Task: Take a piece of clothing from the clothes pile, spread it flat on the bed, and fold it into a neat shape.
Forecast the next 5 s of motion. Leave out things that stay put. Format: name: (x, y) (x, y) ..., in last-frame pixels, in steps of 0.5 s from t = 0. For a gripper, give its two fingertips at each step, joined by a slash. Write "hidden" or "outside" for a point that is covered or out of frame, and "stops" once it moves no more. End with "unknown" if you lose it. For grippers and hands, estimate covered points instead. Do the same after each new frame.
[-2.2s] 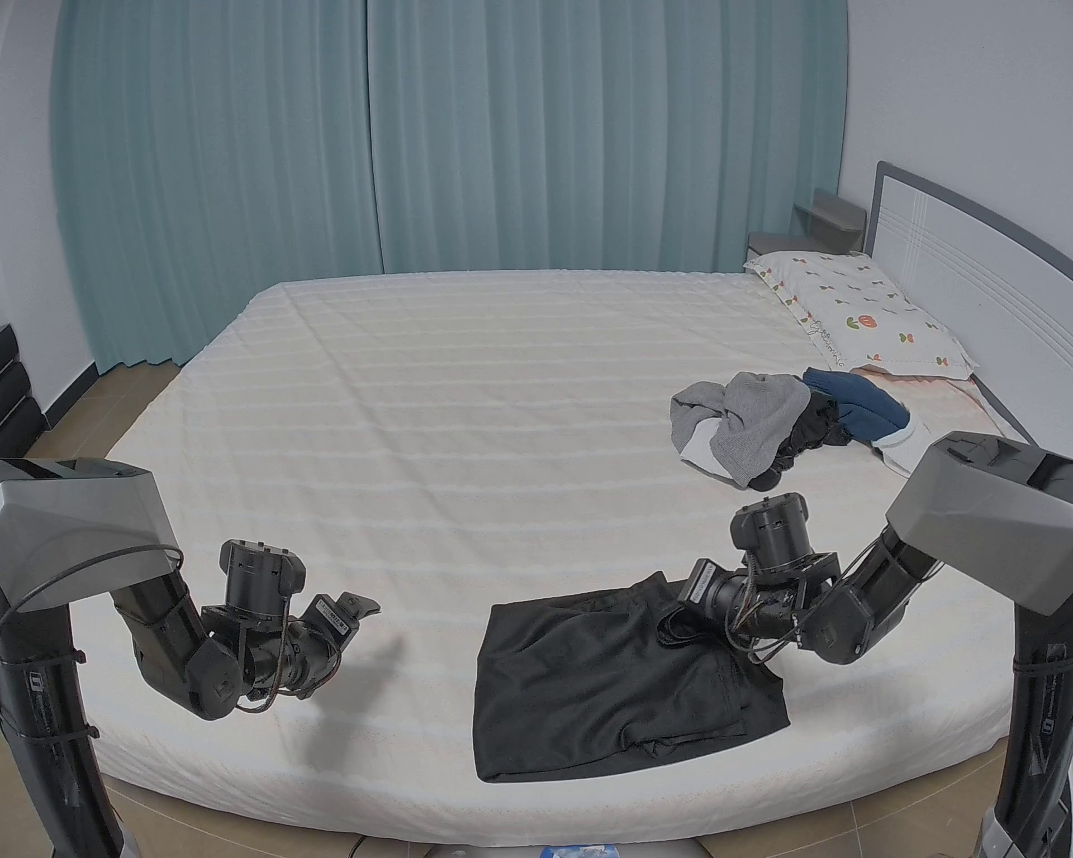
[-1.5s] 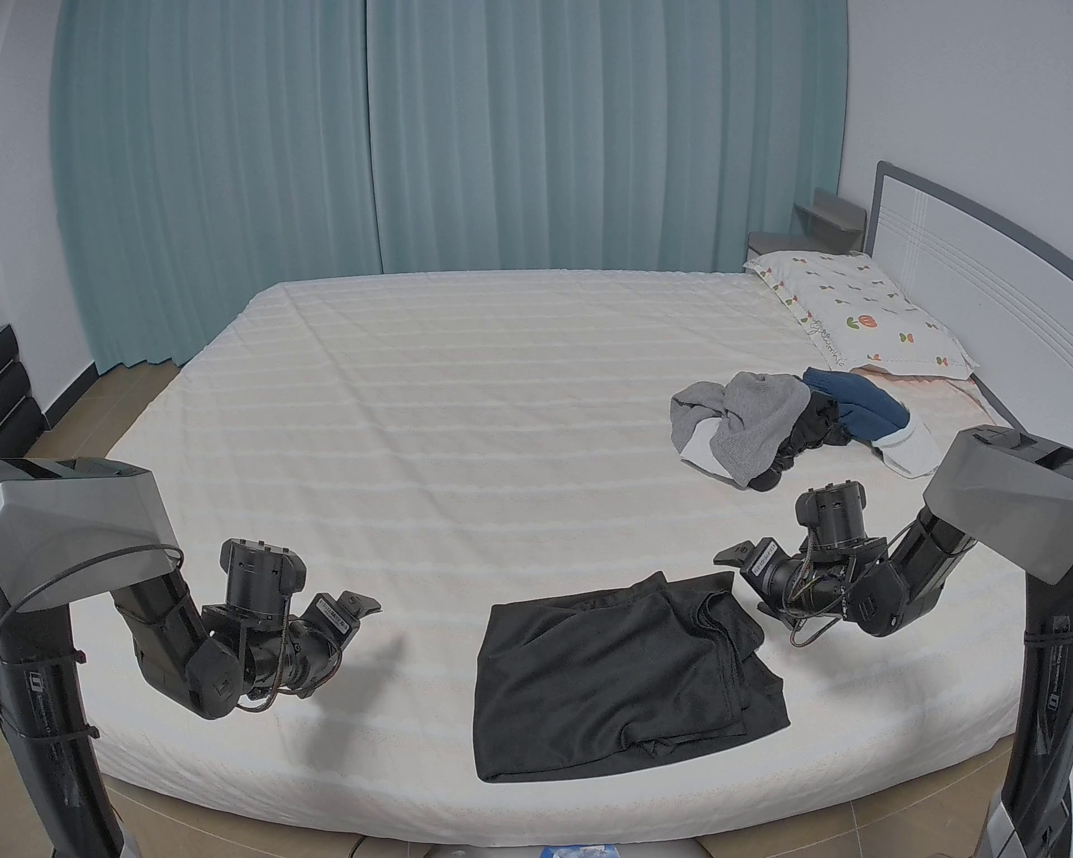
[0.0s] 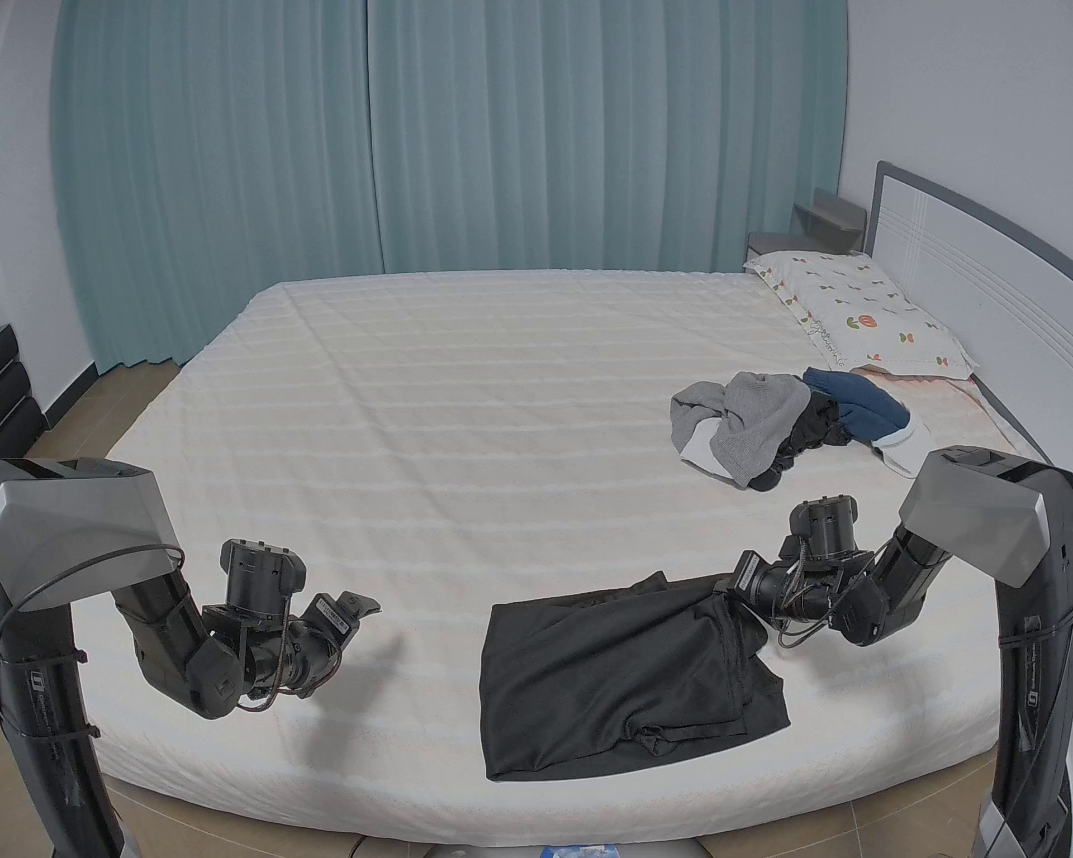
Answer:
robot's right gripper: (720, 580)/(722, 582) (714, 567)/(756, 604) (717, 647)/(761, 666) (726, 681)/(743, 685) (758, 693)/(761, 693) (781, 697)/(784, 697) (762, 664)/(806, 674) (723, 574)/(766, 595) (686, 562)/(732, 583) (704, 569)/(718, 575) (734, 561)/(736, 562)

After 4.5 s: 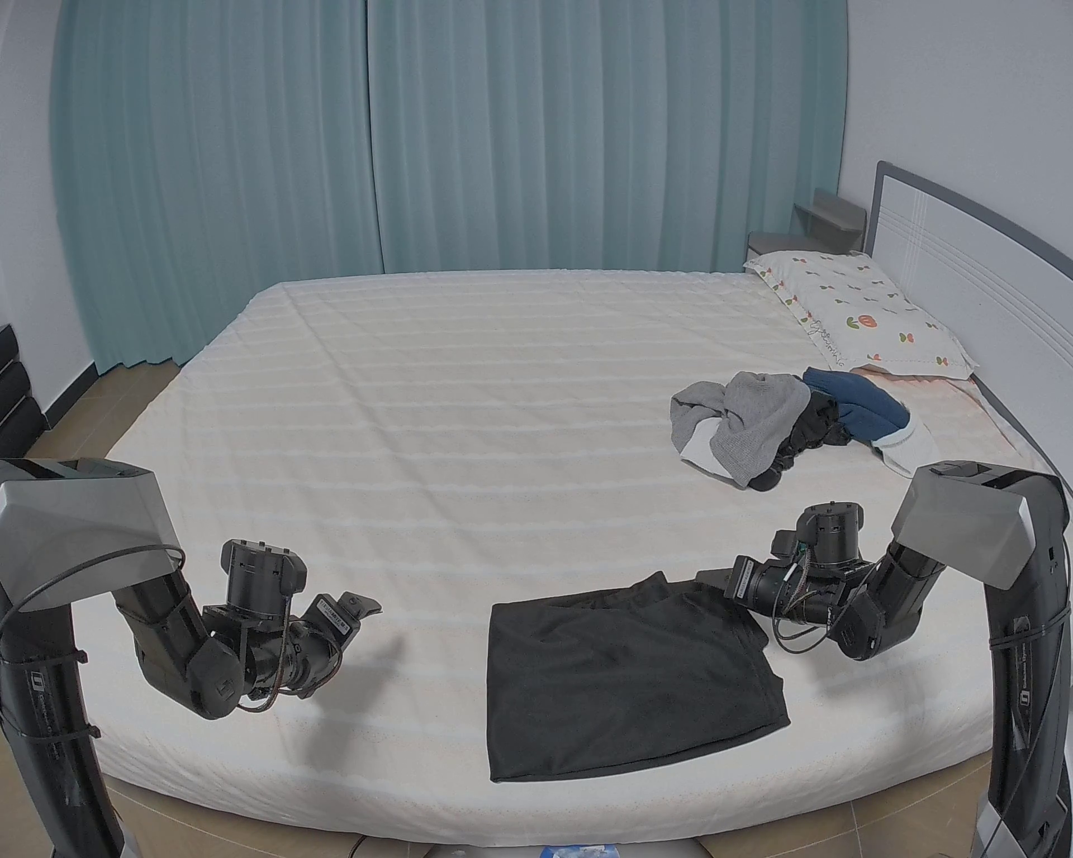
robot's right gripper: (704, 569)/(718, 575) (734, 561)/(736, 562) (709, 550)/(729, 564) (692, 562)/(732, 584) (722, 576)/(725, 578) (739, 563)/(741, 565) (743, 566)/(745, 568) (718, 536)/(756, 568) (717, 560)/(740, 578) (740, 568)/(742, 569) (743, 563)/(748, 567)

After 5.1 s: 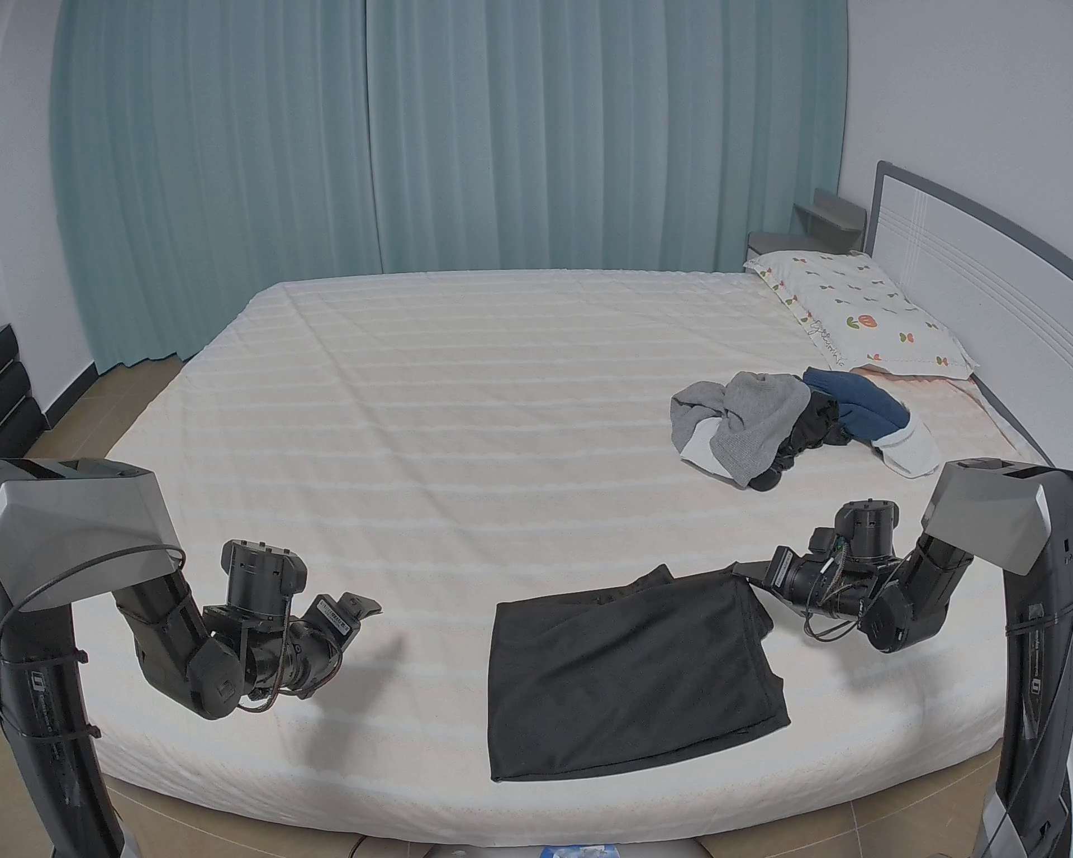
black folded trousers: (630, 675) (630, 675) (630, 675) (630, 675) (631, 675) (632, 675) (632, 672) (631, 664) (622, 658) (578, 657) (543, 661)
robot's left gripper: (334, 667)/(377, 609) (333, 667)/(377, 609) (333, 668)/(377, 610) (333, 668)/(377, 610) (333, 667)/(377, 610) (334, 667)/(377, 610) (351, 673)/(399, 617) (369, 686)/(421, 632) (377, 677)/(429, 622) (394, 661)/(447, 606) (382, 661)/(447, 628)
robot's right gripper: (738, 560)/(754, 572) (735, 589)/(775, 618) (735, 660)/(775, 676) (751, 691)/(762, 694) (777, 695)/(779, 696) (782, 708)/(787, 708) (784, 676)/(818, 701) (796, 653)/(820, 694) stops

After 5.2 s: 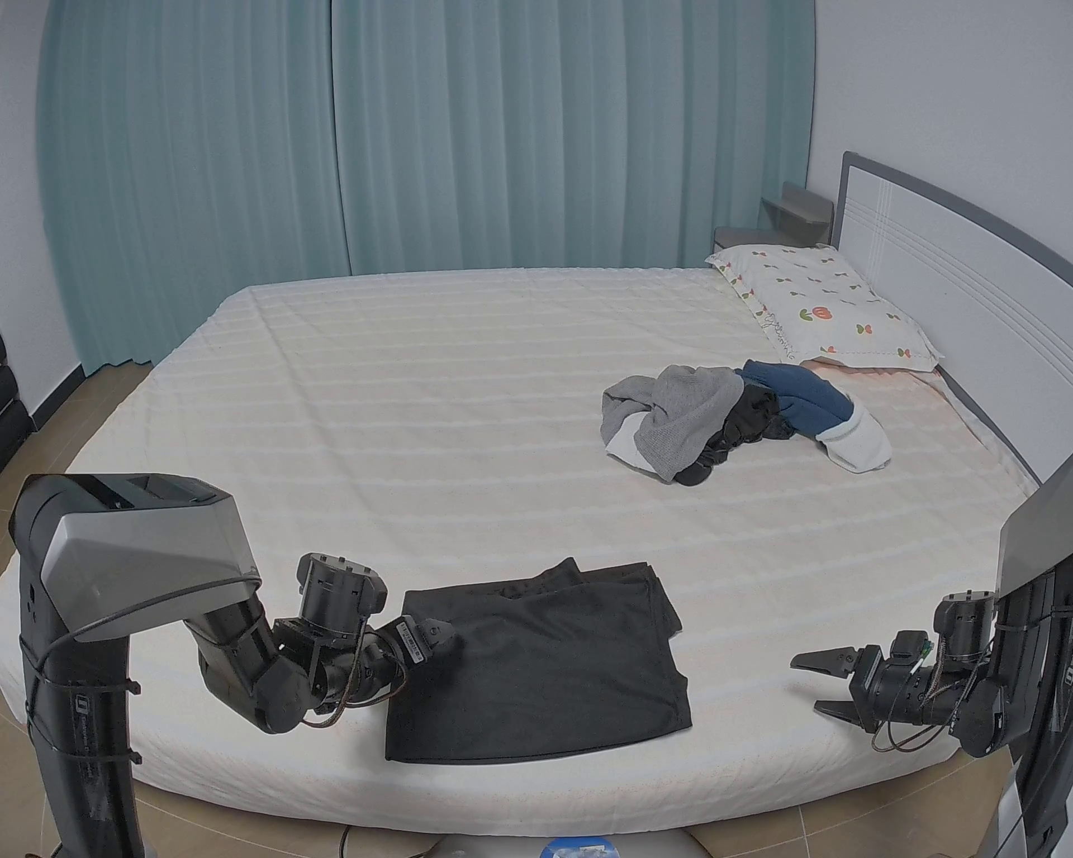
black folded trousers: (536, 664) (536, 664) (535, 664) (533, 662) (536, 662) (534, 666) (531, 671) (528, 677) (525, 682) stops
robot's left gripper: (384, 665)/(448, 631) (389, 671)/(452, 635) (413, 661)/(418, 658) (403, 659)/(408, 656) (403, 657)/(407, 654) (396, 652)/(400, 650) (389, 654)/(393, 651) (380, 660)/(384, 657) (379, 670)/(383, 667) (358, 689)/(413, 655) (334, 651)/(401, 609)
robot's right gripper: (796, 655)/(818, 697) (796, 656)/(818, 697) (794, 658)/(817, 699) (794, 659)/(818, 700) (794, 659)/(818, 700) (796, 649)/(818, 693) (798, 647)/(819, 693) (798, 650)/(818, 696) (797, 652)/(818, 697) (797, 653)/(819, 697) (810, 620)/(836, 659)

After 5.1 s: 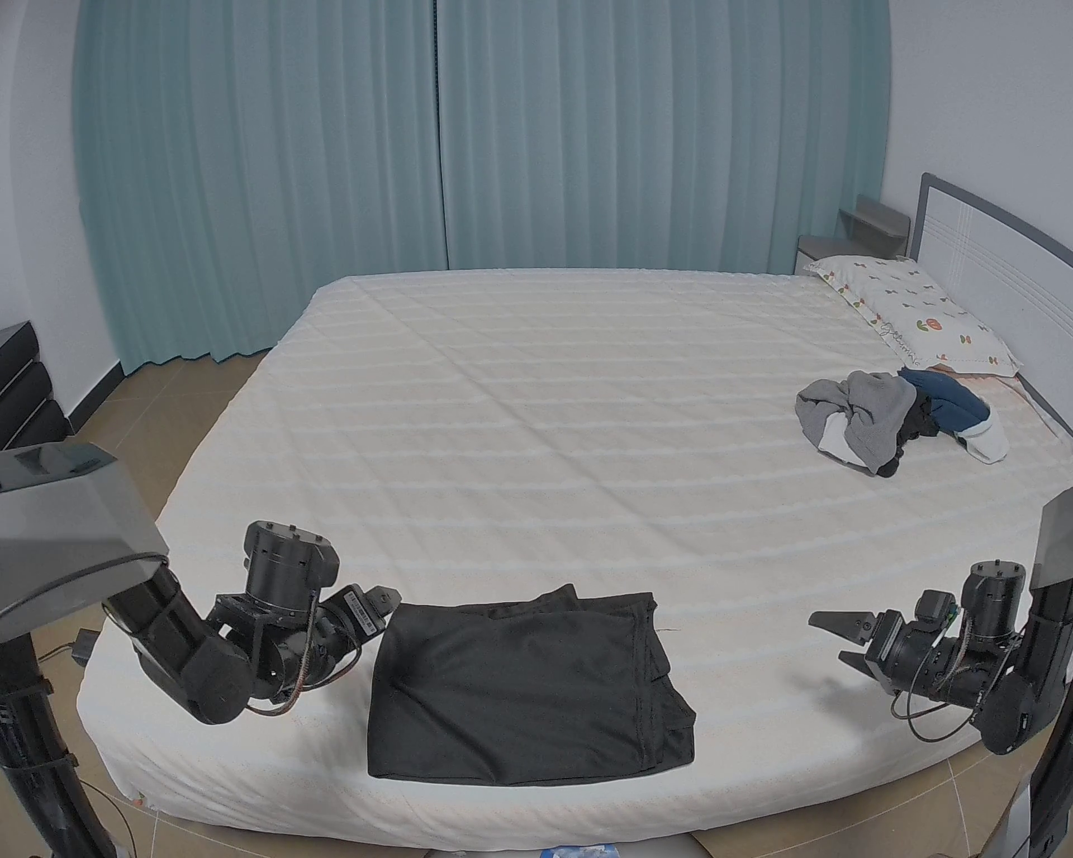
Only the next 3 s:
robot's left gripper: (326, 639)/(393, 597) (237, 563)/(308, 515) (88, 548)/(159, 506) outside/(11, 589) outside/(19, 679) (27, 701)/(94, 728) (52, 714)/(129, 757)
robot's right gripper: (817, 609)/(845, 645) (896, 530)/(925, 550) (961, 618)/(994, 594) (1009, 736)/(1052, 662) (1038, 695)/outside (1013, 708)/outside (1006, 715)/(1069, 665)

